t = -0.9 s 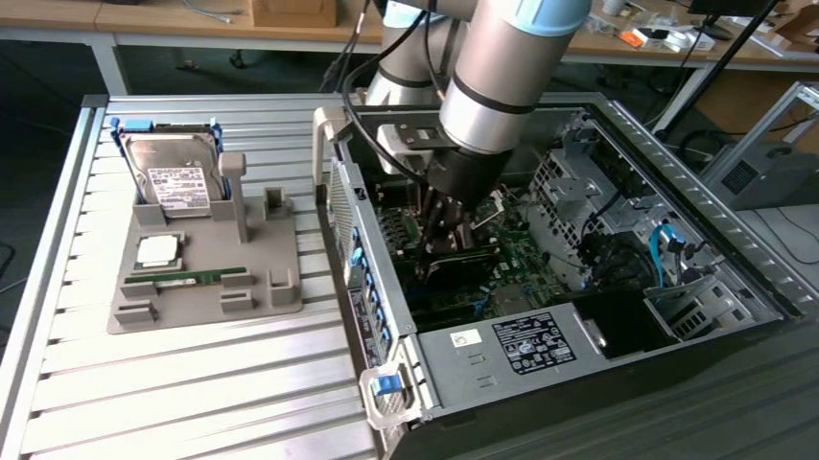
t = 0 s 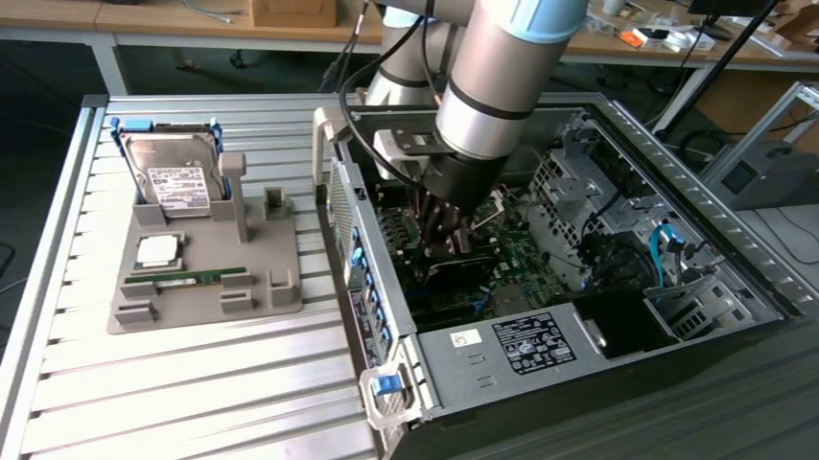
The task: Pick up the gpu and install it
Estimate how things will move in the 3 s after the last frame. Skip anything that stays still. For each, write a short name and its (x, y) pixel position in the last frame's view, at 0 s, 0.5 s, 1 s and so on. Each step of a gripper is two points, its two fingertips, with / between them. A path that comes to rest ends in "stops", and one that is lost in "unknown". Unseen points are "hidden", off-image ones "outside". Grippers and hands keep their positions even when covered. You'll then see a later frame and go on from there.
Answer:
gripper: (420, 263)/(420, 263) (422, 257)/(422, 257) (432, 253)/(432, 254) (451, 251)/(451, 251) (467, 249)/(467, 249) (483, 246)/(483, 247) (492, 245)/(492, 246)

